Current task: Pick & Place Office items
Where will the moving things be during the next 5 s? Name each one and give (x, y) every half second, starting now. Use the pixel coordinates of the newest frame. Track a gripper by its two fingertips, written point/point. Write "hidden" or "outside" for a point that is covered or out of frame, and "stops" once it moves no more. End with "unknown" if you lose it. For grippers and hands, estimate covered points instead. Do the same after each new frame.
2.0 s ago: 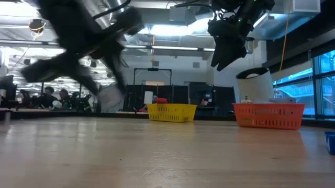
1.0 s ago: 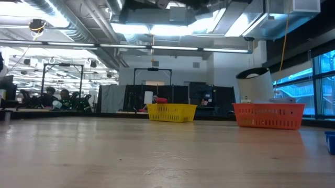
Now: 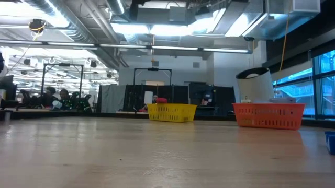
small white block with dark marking: hidden hidden hidden (204, 51) (224, 68) (244, 85) (257, 96) (257, 104) (258, 109) stops
robot's left gripper: outside outside outside (164, 12)/outside (163, 16)/outside (163, 15)/outside (164, 14)/outside (156, 9)/outside outside (36, 33)/outside (1, 60)/outside
robot's right gripper: outside outside outside (201, 44)/(201, 44) (260, 89)/(259, 86) (254, 92)/(257, 90) (255, 93)/(258, 91) (248, 87)/(253, 85) (233, 81)/(237, 80) (223, 76)/(228, 77) (205, 63)/(215, 71)

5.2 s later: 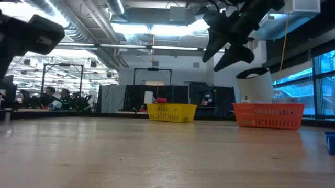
pale pink note pad: hidden hidden (12, 96) (61, 61) hidden hidden hidden hidden hidden hidden hidden
robot's left gripper: outside (6, 110)/outside (2, 126)/outside (118, 36)/(110, 28) outside outside outside outside outside outside outside
robot's right gripper: (204, 62)/(214, 71) (204, 61)/(215, 71) (205, 59)/(215, 69) (206, 57)/(215, 68) outside/(182, 9) outside outside outside outside outside (196, 26)/(195, 32)

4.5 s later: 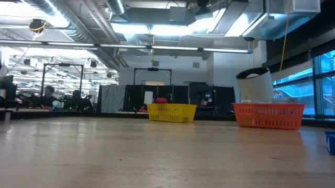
pale pink note pad: hidden hidden (236, 71) (250, 90) (255, 98) (258, 102) stops
robot's right gripper: outside (196, 26)/(195, 32) (248, 78)/(247, 78) (258, 100)/(258, 99) (258, 98)/(259, 97) (255, 64)/(252, 71) (295, 37)/(276, 51) outside/(333, 35) outside/(325, 106) outside/(299, 122) outside/(319, 153)

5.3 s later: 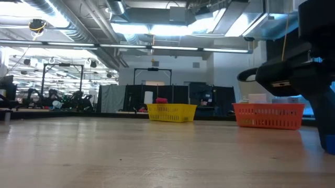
robot's left gripper: outside outside outside outside outside (169, 14)/outside (169, 15)/outside (166, 10)/outside outside outside outside
robot's right gripper: outside/(333, 157) (258, 88)/(244, 85) (196, 6)/(197, 10) (180, 37)/(182, 39) (168, 88)/(172, 87) (170, 99)/(176, 99) (179, 59)/(187, 63) (213, 3)/(217, 15) (240, 8)/(242, 18) (255, 31)/(257, 41) (257, 57)/(260, 68)

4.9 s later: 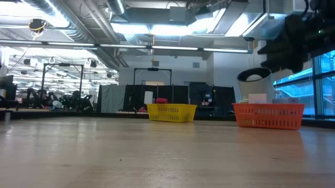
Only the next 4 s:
robot's left gripper: outside outside outside (127, 29)/(137, 14) (137, 38)/(143, 24) (122, 42)/(121, 27) (105, 46)/(101, 29) (101, 42)/(93, 23) (99, 57)/(91, 46)
robot's right gripper: (258, 52)/(261, 63) (255, 68)/(259, 79) stops

